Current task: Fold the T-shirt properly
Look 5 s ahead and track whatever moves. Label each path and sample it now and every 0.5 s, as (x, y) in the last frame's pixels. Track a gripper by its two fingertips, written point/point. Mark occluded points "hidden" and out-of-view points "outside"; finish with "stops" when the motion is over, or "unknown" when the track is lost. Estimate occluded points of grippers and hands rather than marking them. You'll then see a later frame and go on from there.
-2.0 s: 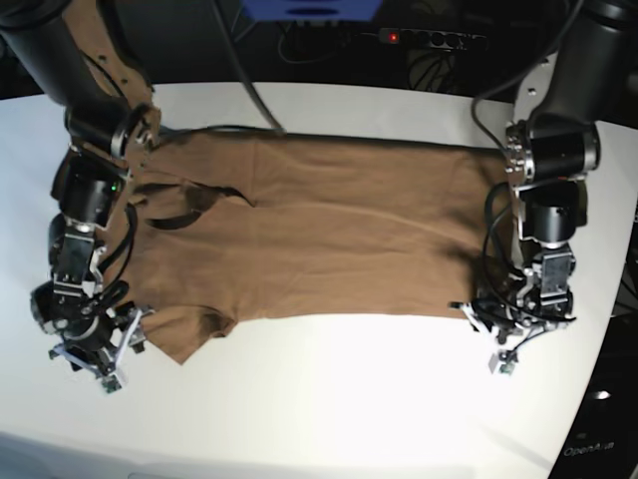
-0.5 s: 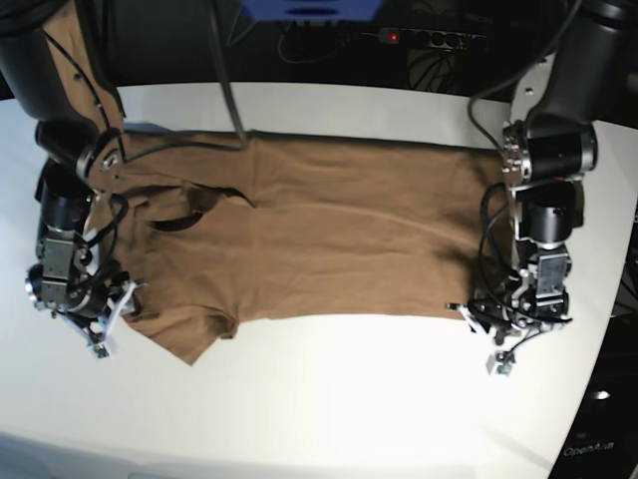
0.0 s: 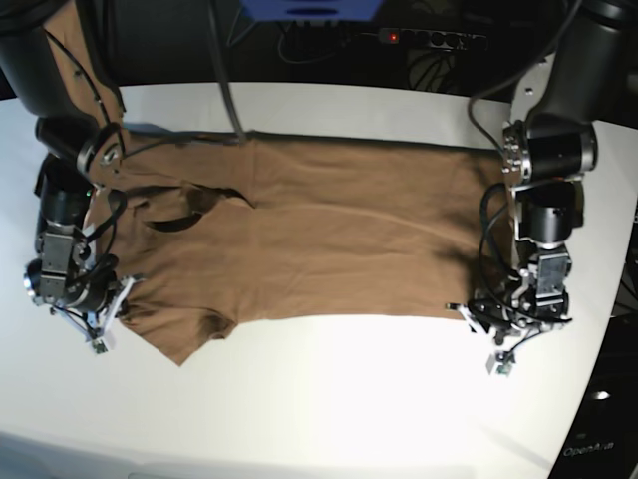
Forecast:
brown T-shirt: (300, 232) (298, 230) (296, 229) (294, 223) (292, 216) (289, 205) (284, 193) (282, 189) (279, 187) (267, 181) (267, 181)
robot's left gripper: (480, 312)/(473, 311) (474, 312)/(467, 311) (470, 295)/(462, 293) (477, 289)/(470, 286) (482, 282)/(475, 279) (491, 283)/(483, 279) (517, 258)/(509, 254) (525, 246)/(517, 242) (523, 239)/(515, 235) (522, 239)/(514, 235) (491, 251)/(483, 246)
robot's right gripper: (119, 310)/(118, 310) (109, 299)/(107, 299) (117, 291)/(115, 292) (108, 286)/(106, 287) (105, 253)/(103, 254) (80, 240)/(78, 240) (68, 212)/(66, 212) (73, 186)/(71, 187) (71, 164)/(69, 164) (55, 133)/(53, 133) (62, 129)/(60, 129)

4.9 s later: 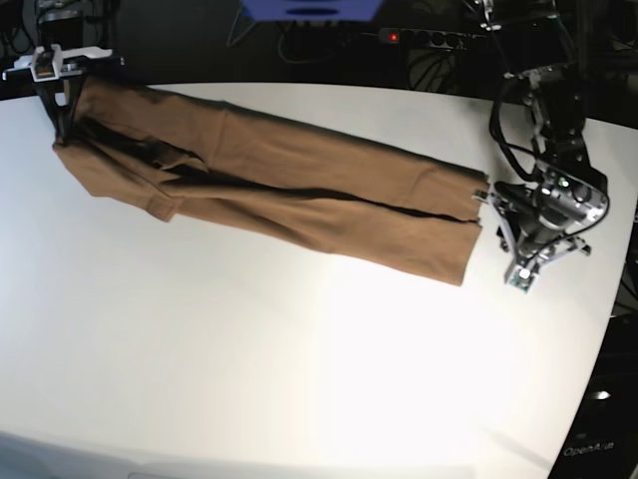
brown T-shirt: (267, 181) (268, 181) (267, 178) (265, 174) (263, 170) stops
robot's left gripper: (512, 246)/(504, 242) (452, 245)/(445, 240) (436, 243)/(429, 239) (435, 231)/(428, 227) (438, 204)/(431, 201) (439, 192)/(432, 190) stops
robot's right gripper: (56, 133)/(55, 133) (62, 129)/(60, 129) (59, 142)/(57, 142) (53, 158)/(52, 158) (54, 147)/(52, 147) (62, 124)/(60, 124) (67, 120)/(53, 120) (62, 110)/(33, 108) (4, 135)/(3, 135) (15, 175)/(15, 175) (28, 179)/(27, 179)

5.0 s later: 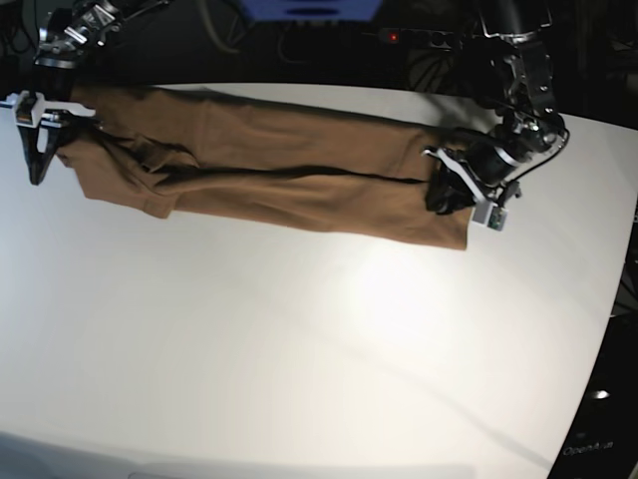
brown T-shirt: (261, 167) (262, 167) (262, 167) (262, 165) (265, 169) (267, 172) (270, 170) (278, 166) (274, 170) stops
robot's left gripper: (438, 188)/(431, 185) (438, 188)/(431, 185) (438, 188)/(431, 185) (437, 183)/(430, 180) (436, 177)/(429, 175) (445, 175)/(438, 173) (454, 178)/(448, 175) (483, 178)/(476, 175) (468, 187)/(460, 184) (450, 189)/(442, 186) (447, 211)/(439, 207)
robot's right gripper: (28, 179)/(27, 179) (45, 151)/(44, 151) (54, 145)/(53, 145) (61, 146)/(61, 146) (66, 183)/(65, 183) (66, 189)/(66, 189) (66, 187)/(65, 187) (69, 187)/(68, 187) stops

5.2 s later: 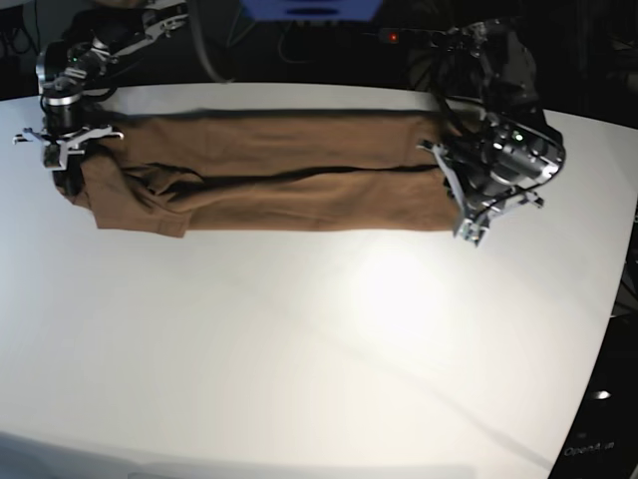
robot's left gripper: (470, 191)/(462, 187) (571, 174)/(551, 168) (569, 182)/(525, 170) (518, 185)/(479, 177) (508, 193)/(473, 190) (487, 190)/(453, 182) (481, 183)/(448, 176) (476, 172)/(444, 164) (460, 149)/(455, 148) (448, 151)/(446, 150) (450, 156)/(447, 155)

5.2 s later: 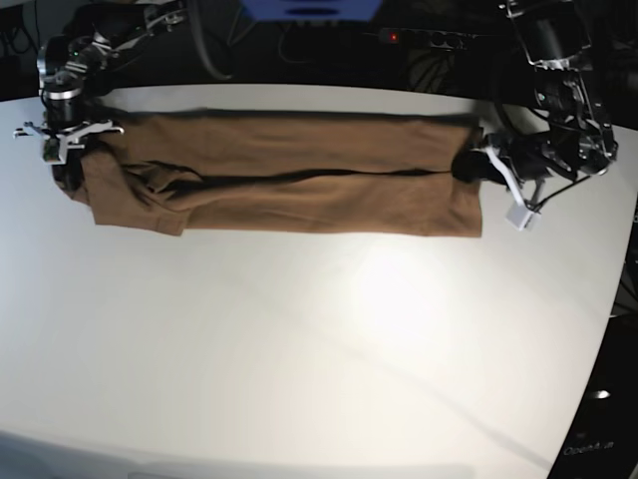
brown T-shirt: (271, 174) (274, 176) (273, 176) (268, 178) (251, 183) (242, 184) (233, 185) (215, 181) (204, 180) stops
robot's left gripper: (467, 158)/(464, 158) (477, 181)/(474, 180) (462, 170)/(458, 168) (456, 187)/(453, 185) (446, 223)/(443, 220) (411, 238)/(409, 235) (347, 219)/(346, 215) (299, 195)/(298, 191) (246, 196)/(243, 193) (229, 200)/(226, 199) (233, 203)/(229, 202)

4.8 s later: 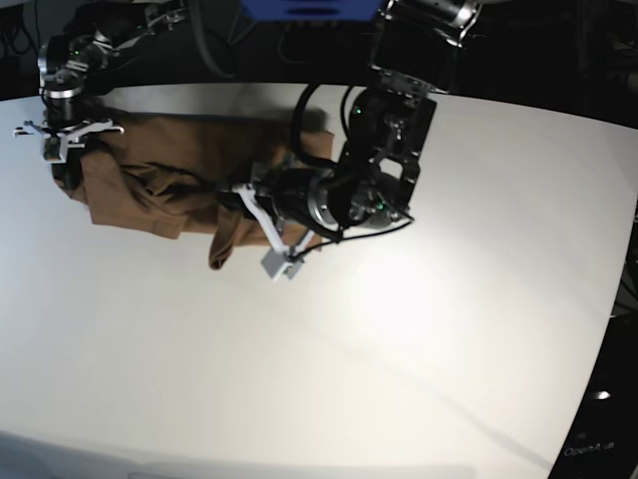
brown T-shirt: (200, 180) (200, 179) (199, 179) (199, 179) (199, 179) (199, 179) (200, 179) (200, 179) (207, 182) (224, 189) (234, 194)
robot's left gripper: (233, 196)/(230, 195) (234, 204)/(227, 203) (221, 225)/(208, 224) (272, 207)/(270, 207) (217, 186)/(215, 185) (247, 205)/(245, 205) (288, 192)/(286, 192) (283, 186)/(282, 186) (299, 188)/(298, 188) (306, 185)/(305, 185) (334, 192)/(333, 192)
robot's right gripper: (74, 179)/(73, 179) (74, 179)/(73, 179) (74, 179)/(73, 179) (73, 178)/(73, 178) (73, 179)/(73, 179) (73, 177)/(72, 177) (73, 177)/(73, 177) (73, 177)/(72, 177) (62, 181)/(61, 180) (26, 227)/(25, 227) (14, 259)/(14, 259)

